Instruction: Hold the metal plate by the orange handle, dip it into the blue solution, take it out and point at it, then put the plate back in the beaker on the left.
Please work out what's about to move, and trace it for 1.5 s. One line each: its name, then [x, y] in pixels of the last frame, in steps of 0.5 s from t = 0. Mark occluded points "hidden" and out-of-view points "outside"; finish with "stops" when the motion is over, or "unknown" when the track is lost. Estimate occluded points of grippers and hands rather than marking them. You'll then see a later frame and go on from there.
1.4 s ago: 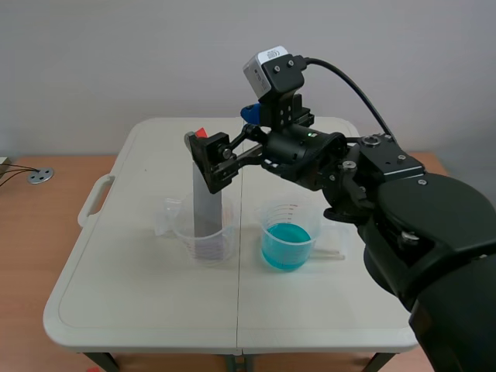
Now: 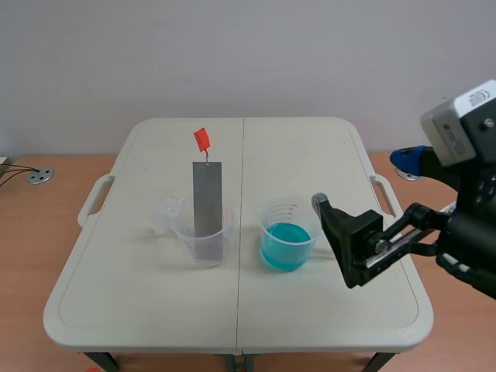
robot's left gripper: outside outside [22, 206] [26, 214]
robot's right gripper: [362, 175] [384, 220] stops

